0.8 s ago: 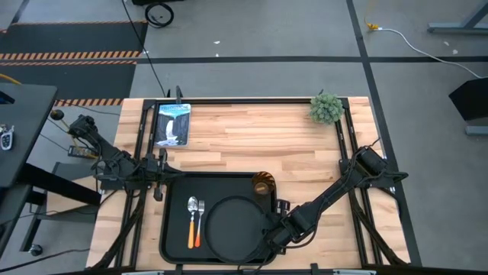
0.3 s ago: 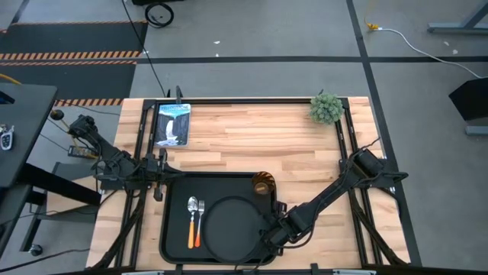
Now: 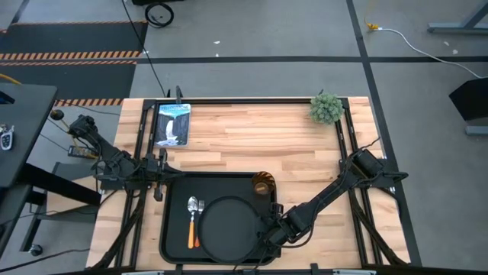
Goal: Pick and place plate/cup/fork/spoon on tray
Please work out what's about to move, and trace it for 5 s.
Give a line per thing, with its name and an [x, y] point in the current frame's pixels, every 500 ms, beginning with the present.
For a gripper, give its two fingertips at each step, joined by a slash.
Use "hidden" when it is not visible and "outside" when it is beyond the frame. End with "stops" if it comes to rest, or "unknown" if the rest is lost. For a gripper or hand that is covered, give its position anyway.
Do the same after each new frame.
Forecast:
left gripper: [185, 176]/[185, 173] [185, 176]/[185, 173] [185, 176]/[185, 173] [186, 176]/[186, 174] [187, 176]/[187, 174] [188, 166]/[188, 164] [189, 152]/[189, 150] [189, 147]/[189, 145] stops
right gripper: [252, 243]/[256, 247] [258, 236]/[264, 249] [271, 220]/[274, 235] [278, 190]/[279, 199] [284, 161]/[284, 164] [293, 149]/[293, 151] [298, 143]/[298, 145] [297, 146]/[297, 147] stops

